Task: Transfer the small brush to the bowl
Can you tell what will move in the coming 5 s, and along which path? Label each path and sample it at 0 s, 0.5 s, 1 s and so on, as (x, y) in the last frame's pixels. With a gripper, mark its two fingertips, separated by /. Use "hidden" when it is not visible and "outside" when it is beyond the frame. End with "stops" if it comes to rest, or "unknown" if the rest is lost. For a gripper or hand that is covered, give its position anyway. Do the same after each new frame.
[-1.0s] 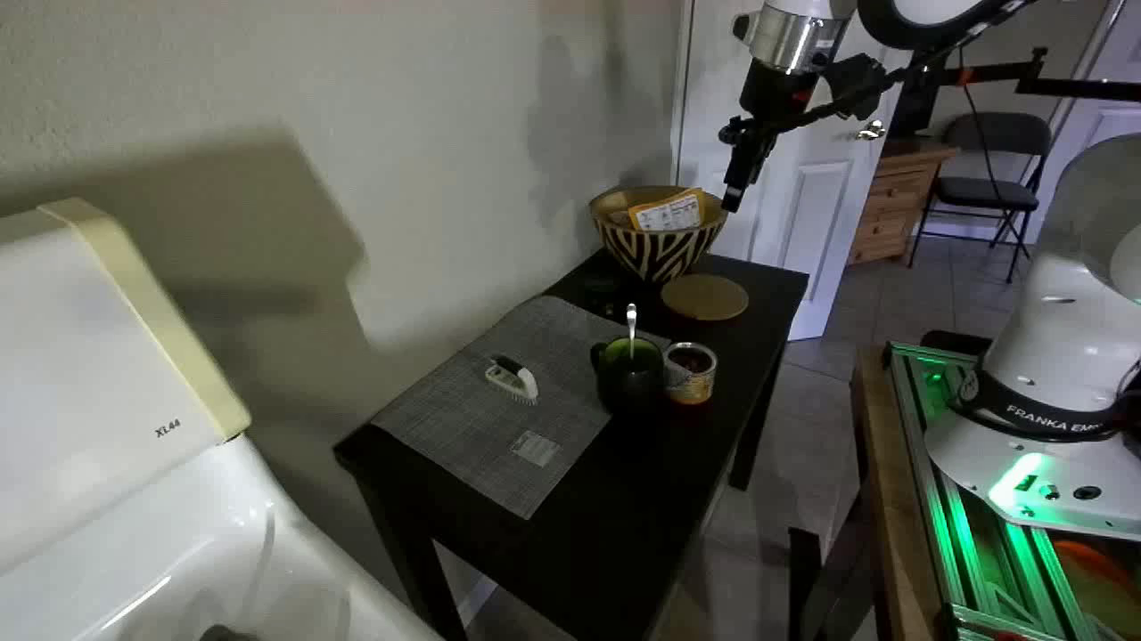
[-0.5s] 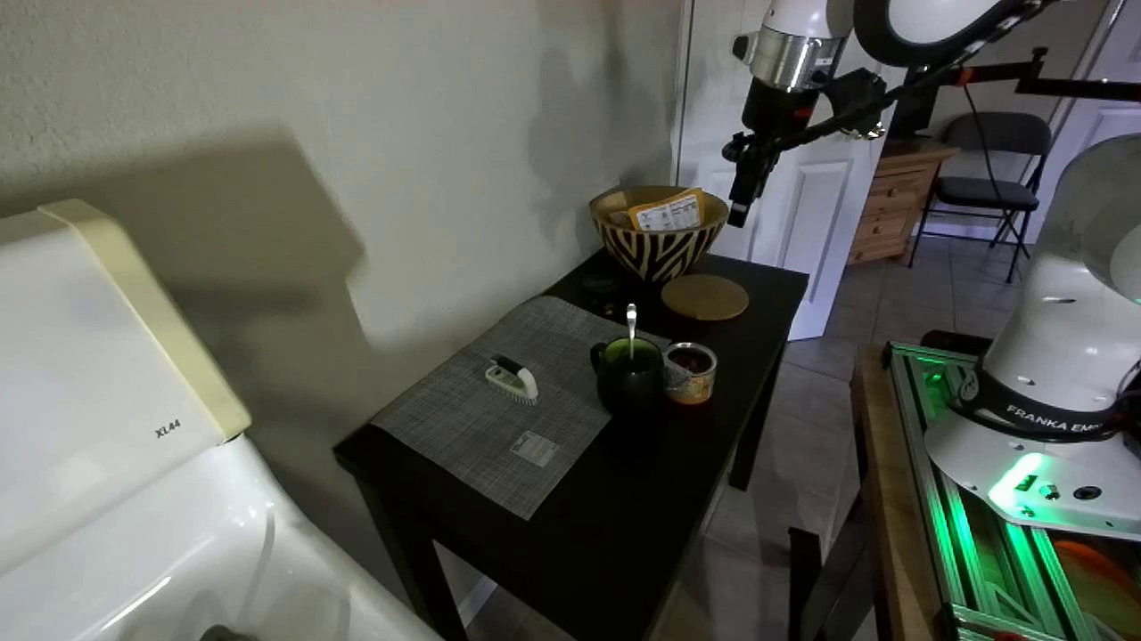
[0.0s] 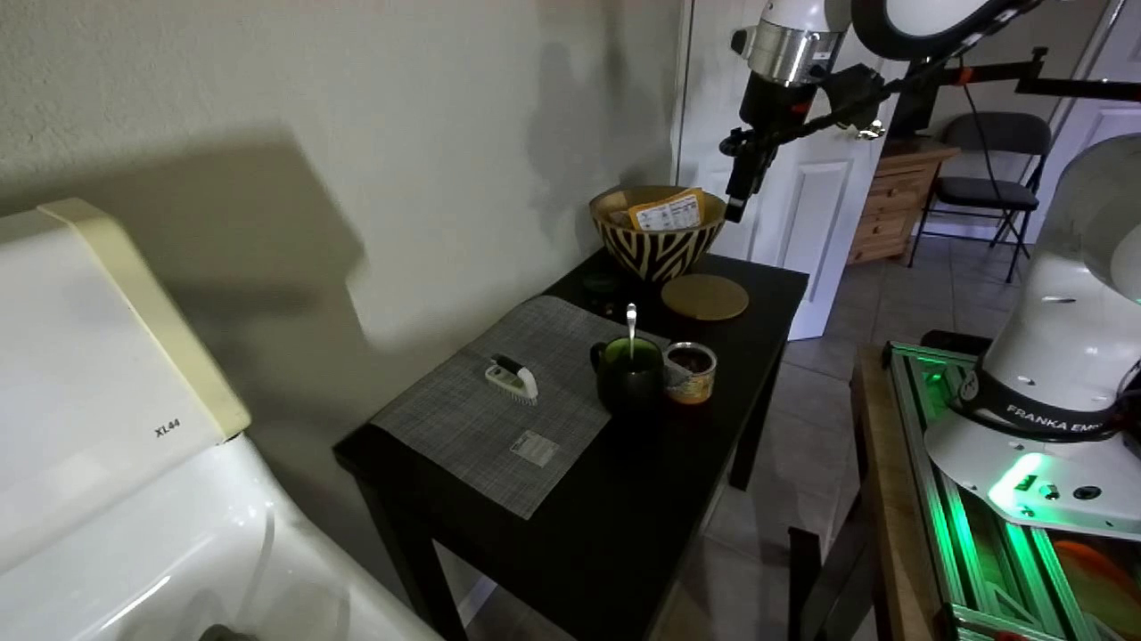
small white scrub brush: (512, 379) (512, 379) (512, 379) (512, 379) (512, 379) (512, 379) (512, 379) (512, 379) (512, 379) (512, 378) (520, 357)
gripper: (749, 192)/(732, 220) (736, 205)/(717, 229) (686, 215)/(648, 232) (621, 253)/(574, 266) (575, 306)/(529, 329) (572, 328)/(531, 358) (564, 333)/(524, 365) (553, 334)/(513, 365) (550, 356)/(515, 384) (533, 372)/(513, 388) (523, 367)/(519, 370)

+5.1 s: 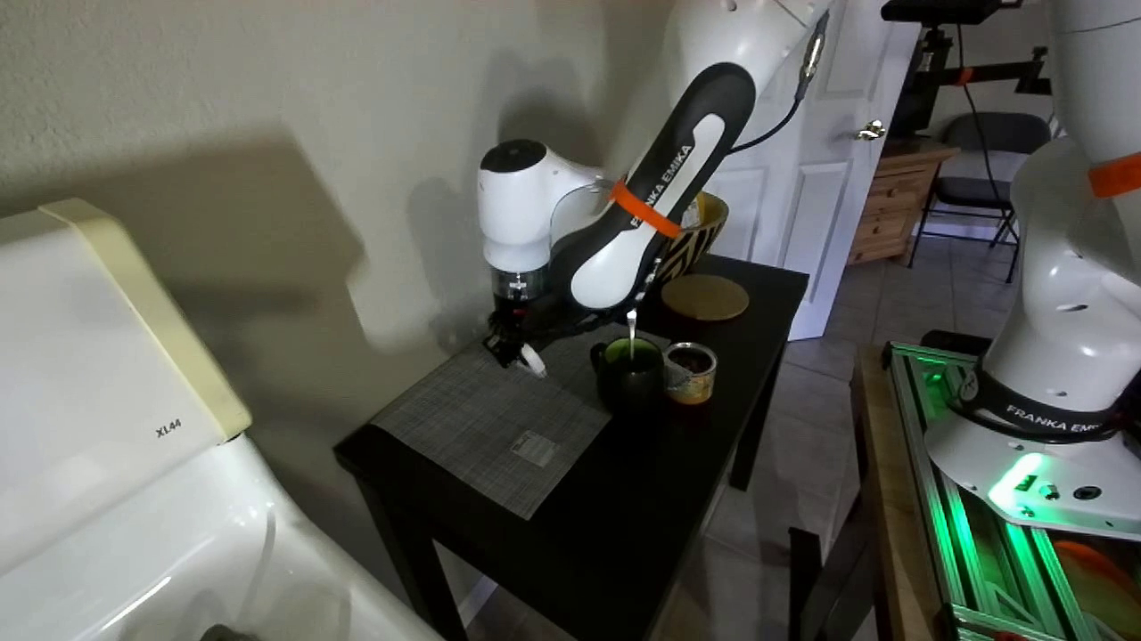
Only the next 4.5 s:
small white scrub brush: (521, 354) (587, 264) (653, 173) (699, 142) (711, 164) (691, 176) (668, 181) hidden hidden hidden
gripper: (526, 360)/(522, 363) (589, 268)/(585, 270) (657, 171)/(652, 171) (698, 144)/(694, 143) (713, 172)/(709, 171) (690, 184)/(687, 183) (666, 185)/(662, 184) (655, 190)/(645, 187) (662, 169)/(631, 162) (662, 167)/(624, 163)

